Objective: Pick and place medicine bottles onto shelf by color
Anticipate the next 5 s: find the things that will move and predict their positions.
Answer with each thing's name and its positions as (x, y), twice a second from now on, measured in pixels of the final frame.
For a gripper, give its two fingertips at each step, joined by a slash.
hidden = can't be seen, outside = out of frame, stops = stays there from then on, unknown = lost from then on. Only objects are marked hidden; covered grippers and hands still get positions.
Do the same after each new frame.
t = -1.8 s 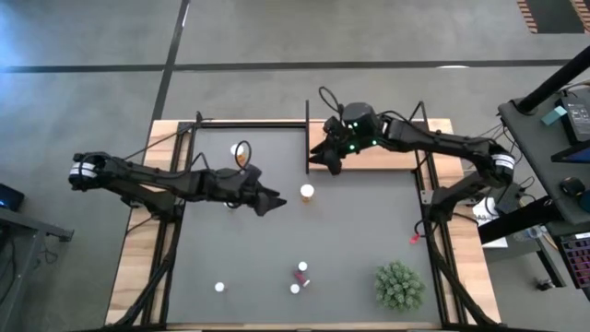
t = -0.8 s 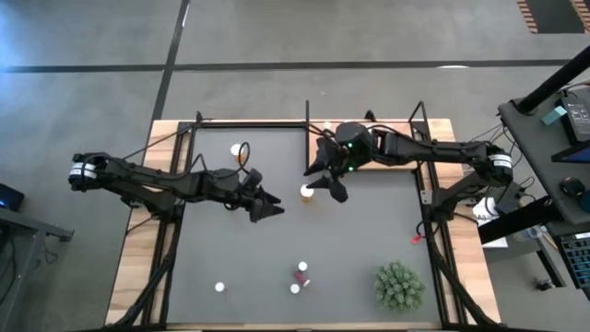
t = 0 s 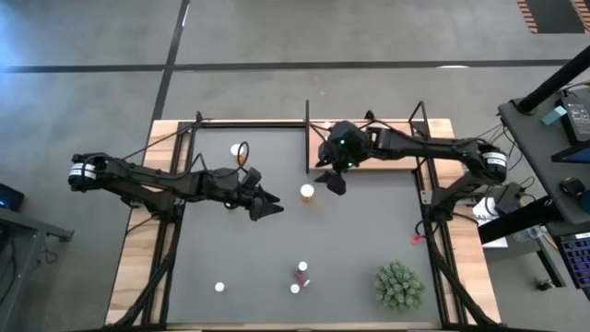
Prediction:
robot's right gripper: (315, 181)/(315, 168) (310, 189)/(311, 176) (308, 192)/(308, 180) (305, 197)/(306, 184) (303, 192)/(306, 180) (306, 184)/(314, 176) (303, 186)/(312, 179) (302, 192)/(311, 184) (305, 191)/(314, 184) (296, 187)/(304, 178) (301, 194)/(309, 183)

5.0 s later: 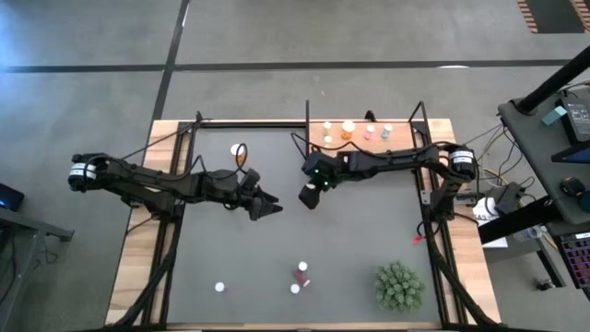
orange bottle with white cap: (309, 192) (309, 192) (309, 192) (309, 192) (309, 192) (309, 192) (320, 184) (350, 155) (348, 147) (346, 141) (348, 140)
robot's right gripper: (301, 194)/(309, 183) (302, 197)/(310, 183) (306, 199)/(312, 182) (307, 199)/(312, 182) (306, 199)/(312, 183) (307, 196)/(311, 186) (319, 186)/(322, 175) (346, 159)/(353, 150) (343, 149)/(352, 141) (340, 141)/(349, 134) (344, 142)/(353, 135)

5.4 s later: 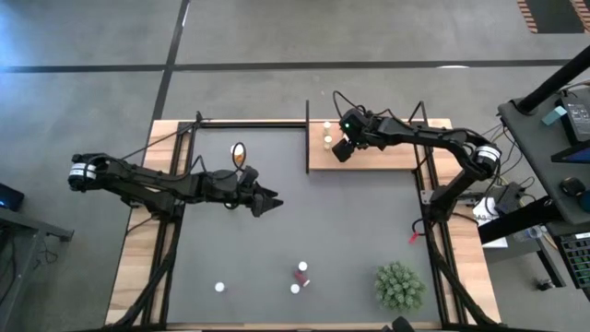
robot's left gripper: (278, 194)/(283, 201) (278, 194)/(283, 201) (278, 194)/(283, 201) (278, 193)/(283, 200) (280, 206)/(282, 214) (279, 212)/(265, 223) (280, 224)/(266, 236) (292, 245)/(279, 254) (300, 298)/(294, 302) (245, 318)/(258, 329) (222, 297)/(237, 307)
robot's right gripper: (343, 144)/(352, 136) (344, 144)/(352, 136) (345, 146)/(355, 137) (345, 140)/(358, 130) (342, 136)/(352, 125) (336, 153)/(343, 140) (324, 177)/(329, 162) (320, 200)/(321, 183) (333, 223)/(331, 207) (335, 230)/(332, 213) (328, 236)/(326, 219)

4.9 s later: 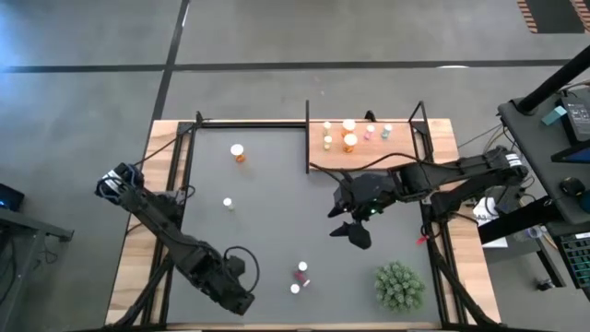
robot's left gripper: (224, 301)/(239, 311) (213, 282)/(229, 292) (211, 283)/(227, 293) (213, 288)/(224, 295) (217, 289)/(224, 293) (229, 288)/(235, 290) (270, 234)/(276, 237) (278, 189)/(283, 193) (278, 185)/(282, 189) (281, 184)/(285, 188) (283, 182)/(290, 188)
robot's right gripper: (331, 235)/(328, 218) (322, 240)/(321, 224) (323, 235)/(323, 219) (324, 235)/(323, 219) (326, 235)/(325, 219) (335, 232)/(333, 216) (348, 224)/(345, 207) (343, 200)/(345, 183) (342, 183)/(347, 167) (342, 172)/(349, 156) (342, 172)/(349, 156)

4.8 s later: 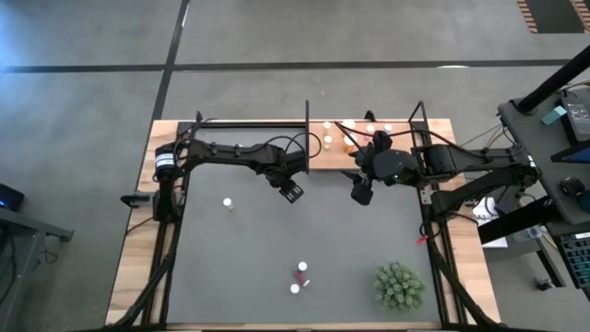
robot's left gripper: (282, 183)/(287, 189) (277, 182)/(284, 189) (257, 178)/(265, 185) (239, 172)/(249, 177) stops
robot's right gripper: (342, 172)/(349, 156) (342, 172)/(349, 156) (328, 167)/(336, 152) (299, 182)/(299, 166) (287, 188)/(289, 174) (284, 187)/(287, 174) (283, 186)/(288, 174) (282, 183)/(287, 172) (284, 184)/(289, 173) (284, 186)/(289, 174) (283, 189)/(287, 177)

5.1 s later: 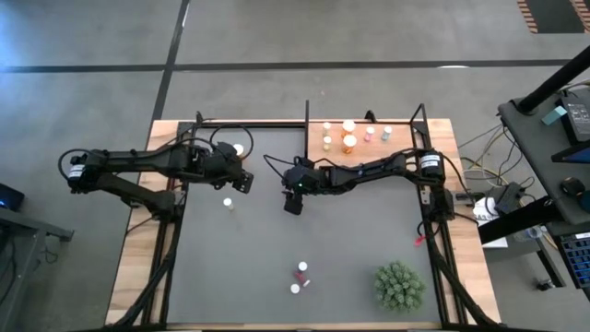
pink bottle with white cap: (287, 185) (287, 185) (295, 181) (332, 167) (370, 153) hidden hidden hidden hidden hidden hidden
robot's right gripper: (283, 190)/(287, 178) (284, 187)/(286, 181) (292, 182)/(295, 176) (336, 164)/(341, 160) (365, 152)/(371, 150) (369, 149)/(375, 148) (363, 146)/(369, 144) (365, 144)/(371, 141) stops

